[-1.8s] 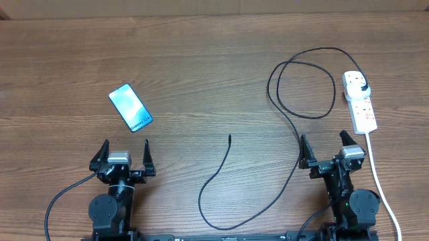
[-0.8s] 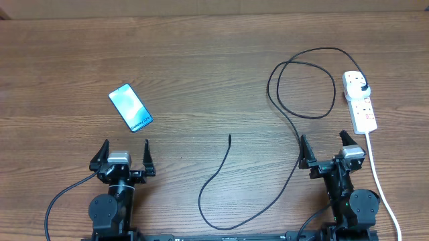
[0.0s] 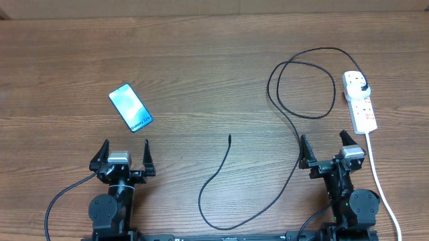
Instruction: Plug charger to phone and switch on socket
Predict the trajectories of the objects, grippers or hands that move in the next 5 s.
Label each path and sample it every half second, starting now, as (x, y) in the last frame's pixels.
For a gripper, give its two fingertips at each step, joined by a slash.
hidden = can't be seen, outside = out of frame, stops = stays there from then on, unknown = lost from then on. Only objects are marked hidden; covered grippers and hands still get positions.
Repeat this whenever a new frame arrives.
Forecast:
robot's left gripper: (109, 142)/(145, 141) (109, 142)/(145, 141) (109, 142)/(145, 141) (108, 141)/(145, 141) (98, 144)/(137, 142) (80, 141)/(124, 135) (68, 110)/(114, 105) (78, 91)/(122, 89) (108, 96)/(144, 92) (100, 104)/(133, 86) (103, 95)/(134, 78)

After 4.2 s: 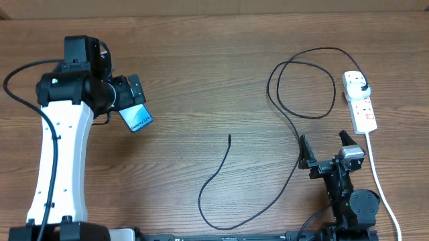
robot's left gripper: (106, 107)/(140, 95) (98, 93)/(130, 75) (112, 95)/(132, 85) (110, 97)/(139, 82) (113, 94)/(143, 82) (120, 107)/(149, 96) (120, 109)/(148, 96) (120, 111)/(148, 98) (120, 119)/(147, 103) (116, 117)/(141, 99) (115, 116)/(140, 97)

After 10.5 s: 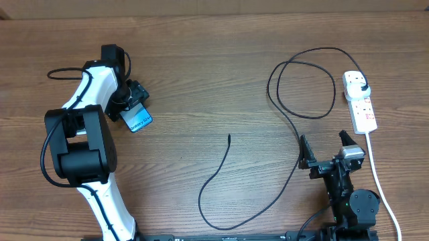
blue-screen smartphone: (131, 108) (131, 108) (131, 108) (131, 108) (131, 108) (131, 108) (130, 106) (138, 97) (151, 84) (165, 72) (173, 65)
robot's left gripper: (121, 117)/(141, 102) (121, 117)/(141, 102) (122, 116)/(140, 103) (122, 116)/(140, 103) (122, 116)/(140, 103) (122, 116)/(140, 103) (122, 116)/(140, 103) (119, 104)/(137, 90) (137, 88)/(152, 72) (165, 80)/(173, 58) (177, 73)/(179, 49)

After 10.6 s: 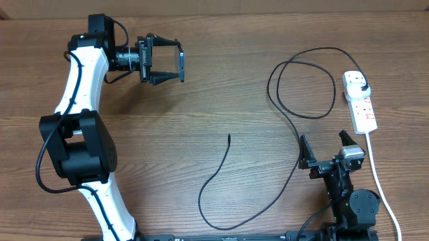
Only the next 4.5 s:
blue-screen smartphone: (180, 61) (180, 61) (180, 61) (180, 61) (180, 61) (180, 61) (180, 61) (179, 62) (178, 66) (182, 73)
robot's left gripper: (179, 71)/(179, 45) (180, 71)/(179, 44) (180, 71)/(179, 44) (180, 71)/(179, 44) (180, 71)/(179, 44) (180, 71)/(179, 44) (180, 71)/(179, 44) (179, 71)/(179, 45) (177, 75)/(178, 50) (184, 85)/(189, 62)
robot's right gripper: (304, 136)/(340, 132) (304, 136)/(340, 132) (304, 137)/(340, 132) (304, 137)/(340, 132) (305, 136)/(339, 132) (306, 135)/(340, 133) (307, 120)/(342, 119) (293, 103)/(324, 101) (279, 90)/(299, 89) (261, 84)/(274, 93)

